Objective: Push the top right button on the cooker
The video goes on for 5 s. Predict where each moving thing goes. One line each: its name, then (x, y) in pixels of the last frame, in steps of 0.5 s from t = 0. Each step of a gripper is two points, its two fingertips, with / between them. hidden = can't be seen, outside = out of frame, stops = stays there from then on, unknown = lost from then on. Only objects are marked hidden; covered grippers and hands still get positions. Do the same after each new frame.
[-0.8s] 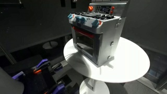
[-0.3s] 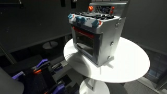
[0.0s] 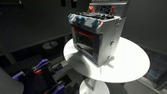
gripper: (63, 6)/(74, 7) outside outside outside outside (106, 3)/(116, 2) (110, 5)/(119, 5) (111, 7)/(120, 7) (111, 7)/(121, 8) (111, 6)/(120, 6) (109, 3)/(118, 2)

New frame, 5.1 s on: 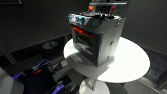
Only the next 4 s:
gripper: (108, 2)/(117, 1) (107, 2)/(117, 1) (108, 4)/(118, 3) (110, 6)/(119, 5) (111, 7)/(121, 7) (111, 9)/(121, 9) (106, 6)/(116, 6) (99, 3)/(110, 2) outside

